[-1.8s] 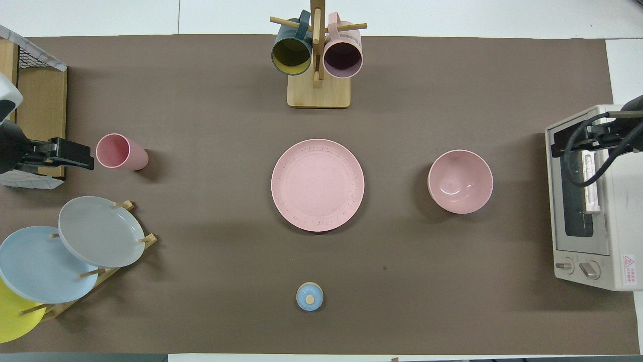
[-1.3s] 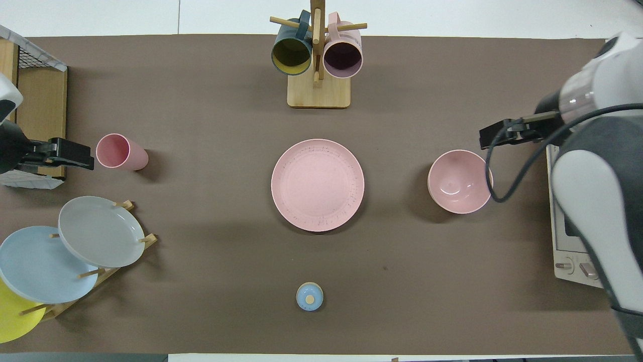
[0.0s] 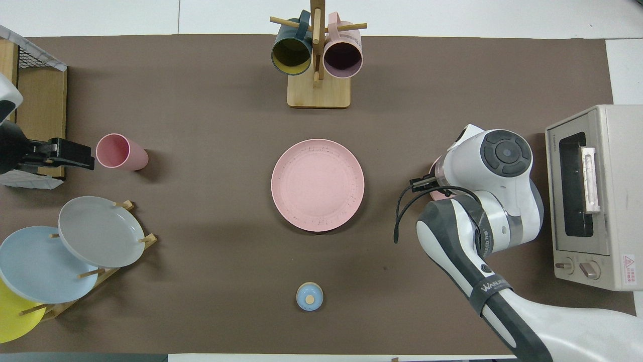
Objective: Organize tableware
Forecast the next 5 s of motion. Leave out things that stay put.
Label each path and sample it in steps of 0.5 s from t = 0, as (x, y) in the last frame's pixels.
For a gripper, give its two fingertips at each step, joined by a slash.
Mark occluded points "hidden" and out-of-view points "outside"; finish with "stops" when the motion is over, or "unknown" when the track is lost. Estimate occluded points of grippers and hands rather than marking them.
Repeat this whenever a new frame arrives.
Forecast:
pink bowl: (460, 182) (408, 177) (357, 173) (326, 178) (322, 186) stops
pink cup: (122, 152) (122, 152) (122, 152) (122, 152) (122, 152) (122, 152) (119, 150) (132, 139) (197, 138) hidden hidden
robot's left gripper: (87, 162)/(33, 165) (93, 151)/(41, 154) (132, 132)/(91, 135) (135, 137)/(95, 141) (144, 146)/(106, 150) (147, 153)/(119, 156) (133, 150)/(132, 150) (132, 131)/(130, 131) (214, 125)/(212, 125) (317, 153)/(315, 154) (332, 174)/(330, 175)
robot's right gripper: (439, 180)/(416, 186) (410, 180)/(408, 180) (319, 183)/(317, 183) (297, 182)/(295, 182) (292, 190)/(290, 190) (296, 187)/(284, 189) (336, 157)/(304, 160) (525, 122)/(471, 129) (585, 150)/(530, 155) (614, 157)/(560, 167) (615, 160)/(562, 168)

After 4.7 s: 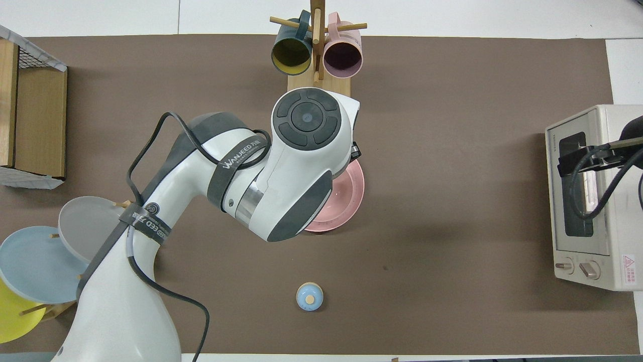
robot's left gripper: (329, 168)/(327, 169) (333, 181)/(332, 182) (336, 183)/(335, 184) (336, 184)/(335, 185) (342, 181)/(328, 188) (345, 169)/(310, 187) (271, 129)/(232, 154) (159, 113)/(114, 133) (105, 128)/(56, 141) (98, 155)/(46, 164) (97, 178)/(44, 186)
robot's right gripper: (615, 162)/(562, 171) (623, 162)/(570, 168) (629, 164)/(576, 169) stops

